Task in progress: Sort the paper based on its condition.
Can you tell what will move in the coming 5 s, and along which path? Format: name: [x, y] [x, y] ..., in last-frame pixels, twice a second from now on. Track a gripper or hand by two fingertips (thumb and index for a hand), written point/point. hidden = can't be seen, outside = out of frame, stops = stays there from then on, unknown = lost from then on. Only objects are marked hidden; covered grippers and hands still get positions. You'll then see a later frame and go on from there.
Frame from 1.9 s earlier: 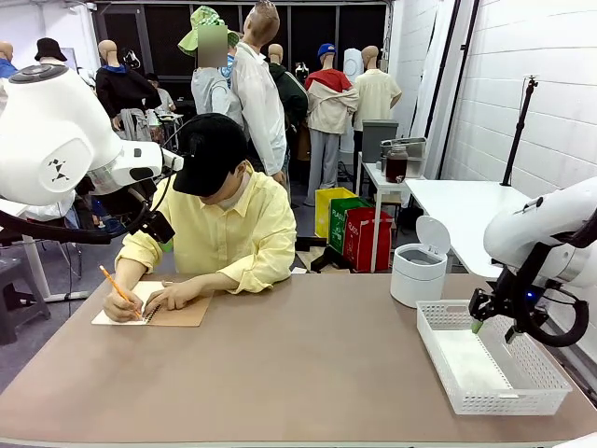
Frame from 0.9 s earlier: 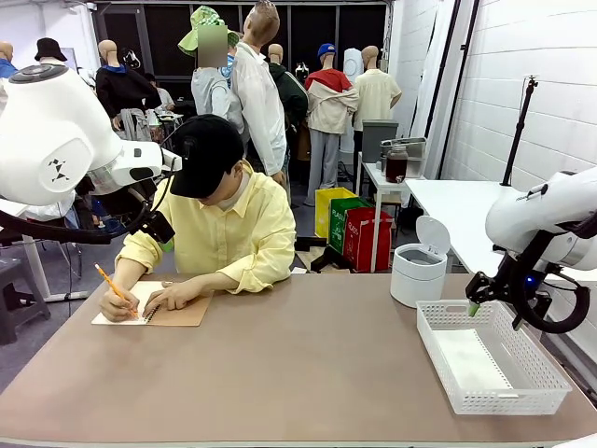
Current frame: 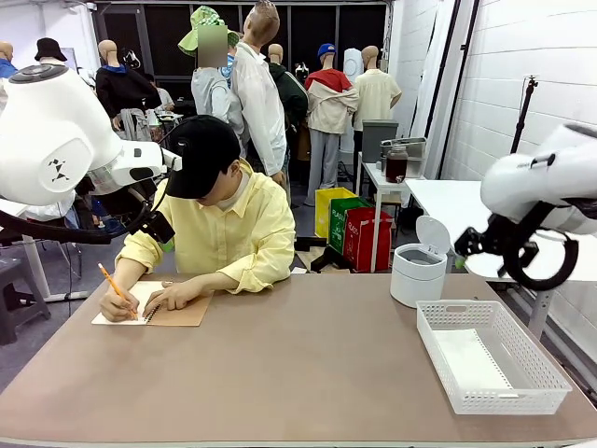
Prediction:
orange pencil: [118, 292] [118, 291] [115, 291] [111, 291] [113, 292] [112, 291] [110, 291] [108, 291] stops
hand on the left: [134, 306]/[132, 314] [134, 306]/[132, 314] [131, 306]/[128, 314] [127, 306]/[124, 314] [128, 306]/[125, 314] [127, 306]/[124, 313] [125, 305]/[123, 313] [123, 305]/[121, 313] [121, 306]/[119, 313] stops
robot's right gripper: [498, 275]/[459, 265] [453, 244]/[420, 244] [443, 239]/[412, 243] [430, 236]/[401, 242] [407, 229]/[387, 235] [406, 217]/[391, 226] stops

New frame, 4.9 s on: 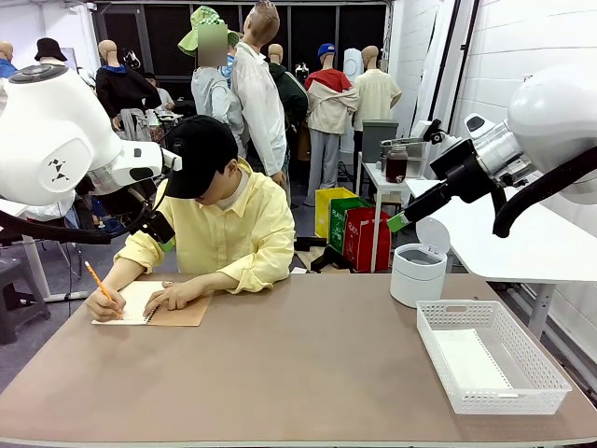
orange pencil: [104, 291] [104, 290] [101, 290] [99, 290] [98, 288] [96, 289] [94, 289] [91, 288] [89, 288] stops
hand on the left: [119, 306]/[117, 314] [119, 305]/[115, 313] [116, 305]/[113, 313] [114, 305]/[112, 313] [112, 305]/[110, 313] [111, 306]/[108, 313] [108, 306]/[106, 313] [105, 305]/[103, 313] [104, 305]/[101, 313] stops

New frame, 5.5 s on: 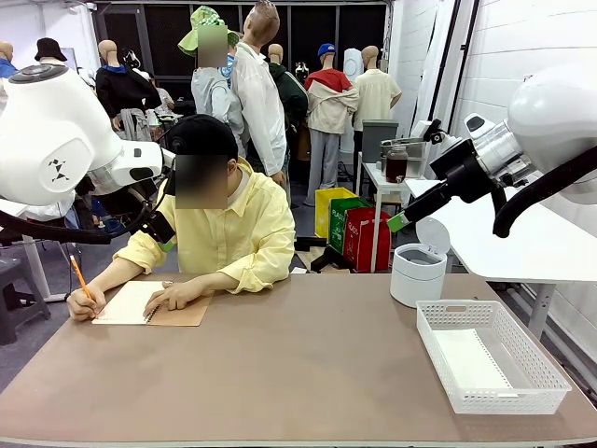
orange pencil: [85, 287] [82, 287] [151, 290] [207, 295] [216, 303] [224, 309] stops
white notebook page: [132, 302] [132, 302] [132, 302] [132, 302] [132, 302] [133, 301] [140, 295] [156, 279] [174, 263] [178, 255] [174, 265]
hand on the left: [98, 305]/[93, 313] [97, 305]/[93, 313] [118, 296]/[110, 303] [136, 290]/[124, 297] [142, 299]/[129, 309] [145, 307]/[131, 319] [146, 306]/[130, 314] [177, 281]/[164, 291] [197, 260]/[191, 270] [196, 246]/[197, 257] [170, 256]/[181, 260]
hand on the right: [161, 284]/[144, 314] [161, 284]/[144, 314] [186, 282]/[178, 301] [205, 281]/[205, 290] [200, 282]/[204, 290] [190, 286]/[194, 294] [168, 297]/[158, 313] stops

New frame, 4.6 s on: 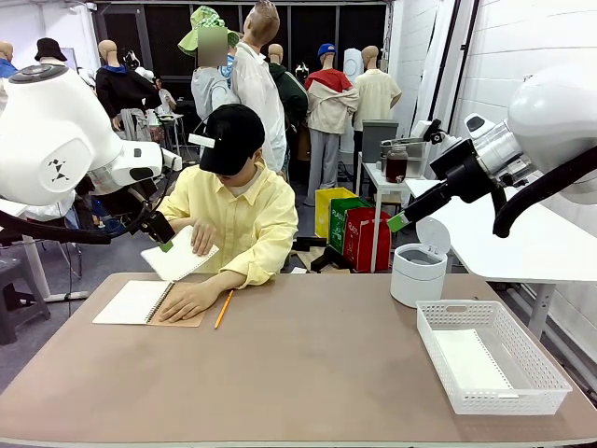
white notebook page: [179, 254] [174, 264] [180, 258] [197, 248] [212, 247] [217, 247] [212, 249] [206, 247] [194, 248] [190, 246] [183, 247]
hand on the left: [196, 243]/[199, 255] [170, 257]/[181, 261] [175, 255]/[184, 264] [207, 242]/[203, 252] [213, 246]/[216, 256] [215, 246]/[217, 257] [210, 244]/[215, 259] [206, 239]/[218, 262] [200, 235]/[205, 256] [195, 231]/[198, 253] [190, 236]/[192, 252]
hand on the right: [170, 298]/[159, 313] [170, 298]/[159, 313] [174, 289]/[162, 304] [208, 253]/[194, 267] [260, 254]/[257, 261] [228, 247]/[222, 253] [216, 242]/[205, 246] [214, 235]/[200, 240] [202, 238]/[189, 245] [198, 232]/[185, 242] [204, 226]/[197, 239]

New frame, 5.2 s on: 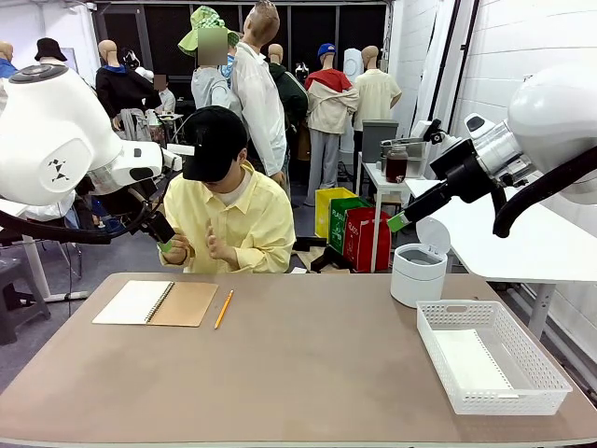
white notebook page: [179, 247] [185, 240] [184, 236] [182, 238] [185, 240] [218, 259] [251, 283] [257, 314] [263, 345] [266, 357] [266, 357]
hand on the left: [187, 240]/[189, 249] [193, 227]/[194, 239] [184, 214]/[175, 223] [183, 218]/[169, 220] [183, 225]/[168, 217] [169, 237]/[156, 237] [156, 248]/[144, 260] [157, 253]/[148, 265] [158, 258]/[152, 270] [159, 260]/[154, 272] [163, 262]/[160, 272]
hand on the right: [210, 224]/[207, 238] [201, 225]/[173, 236] [192, 223]/[173, 235] [186, 223]/[172, 238] [191, 219]/[174, 240] [218, 244]/[208, 259] [246, 268]/[244, 276] [254, 256]/[249, 264] [262, 245]/[254, 251] [265, 259]/[258, 265] outside
robot's right gripper: [405, 217]/[390, 226] [405, 217]/[390, 226] [405, 217]/[390, 226] [405, 217]/[390, 226] [405, 217]/[390, 226] [405, 217]/[390, 226] [405, 217]/[390, 226] [405, 217]/[390, 226] [405, 217]/[390, 226] [400, 218]/[385, 229] [362, 230]/[349, 247]

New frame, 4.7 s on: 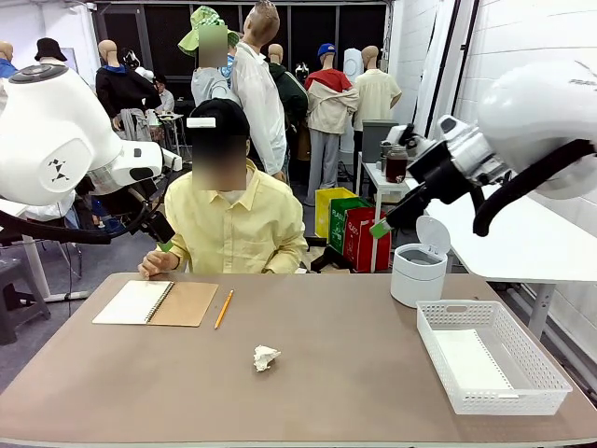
orange pencil: [224, 309] [224, 309] [224, 309] [221, 300] [133, 278] [115, 284] [120, 289] [123, 290] [124, 290] [124, 290] [114, 287]
hand on the left: [159, 260]/[154, 272] [165, 262]/[164, 273] [202, 290]/[212, 294] [214, 304]/[221, 302] [144, 285]/[144, 293] [134, 295]/[130, 304] [137, 302]/[134, 309] [139, 303]/[135, 311] [138, 304]/[133, 312] [136, 304]/[132, 312] [128, 301]/[125, 309]
robot's right gripper: [387, 221]/[373, 233] [349, 240]/[338, 259] [340, 245]/[329, 267] [335, 250]/[325, 272] [297, 285]/[293, 312] [286, 312]/[285, 341] [286, 310]/[285, 340] [281, 317]/[280, 346] [272, 330]/[269, 358] [268, 341]/[266, 369] [267, 337]/[264, 364]

